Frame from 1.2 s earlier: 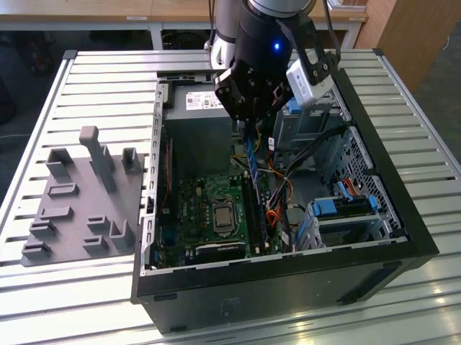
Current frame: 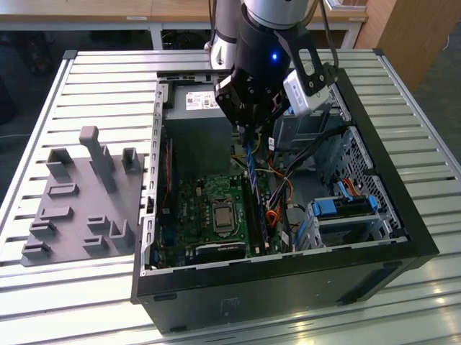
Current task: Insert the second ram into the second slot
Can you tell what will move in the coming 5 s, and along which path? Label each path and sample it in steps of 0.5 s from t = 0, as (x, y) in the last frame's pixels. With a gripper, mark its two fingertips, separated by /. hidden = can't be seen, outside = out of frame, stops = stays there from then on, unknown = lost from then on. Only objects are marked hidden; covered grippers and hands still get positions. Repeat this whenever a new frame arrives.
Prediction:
blue RAM stick: (249, 153) (249, 154) (249, 156) (249, 156) (249, 157) (249, 158) (249, 159) (249, 161) (249, 162) (249, 164) (249, 167)
gripper: (243, 161)/(241, 161) (243, 162)/(241, 162) (243, 163)/(240, 163) (243, 164)/(240, 164) (243, 165)/(240, 164) (243, 165)/(240, 165) (242, 166)/(240, 166) (242, 167)/(240, 167) (242, 169)/(240, 169) (243, 171)/(240, 171) (243, 175)/(240, 175)

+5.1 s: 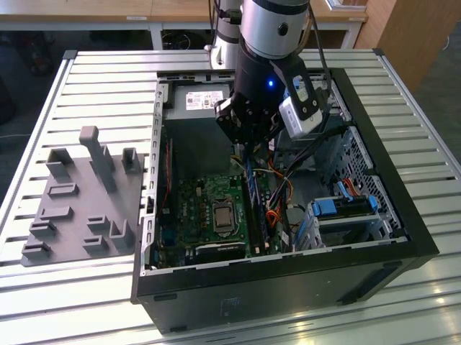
blue RAM stick: (249, 168) (250, 171) (251, 174) (251, 177) (251, 179) (251, 181) (251, 183) (251, 184) (251, 186) stops
gripper: (243, 176)/(240, 176) (243, 179)/(241, 179) (245, 181)/(242, 181) (244, 183)/(242, 183) (244, 186)/(242, 186) (244, 188)/(241, 188) (244, 190)/(241, 190) (244, 190)/(242, 190) (244, 192)/(242, 192) (243, 195)/(241, 195) (243, 198)/(241, 198)

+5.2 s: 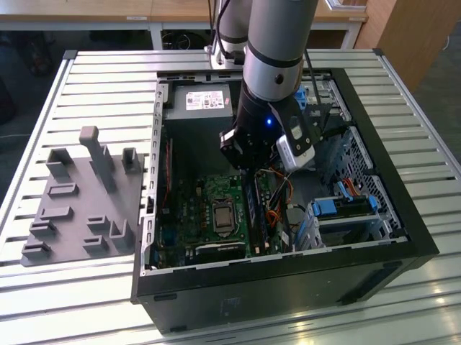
blue RAM stick: (251, 190) (252, 193) (252, 195) (252, 197) (253, 199) (253, 201) (253, 203) (253, 205) (254, 207) stops
gripper: (244, 199)/(242, 199) (247, 200)/(245, 199) (247, 202)/(245, 201) (246, 205)/(244, 204) (248, 206)/(246, 206) (248, 208)/(246, 208) (247, 210)/(245, 210) (247, 212)/(245, 212) (248, 213)/(246, 213) stops

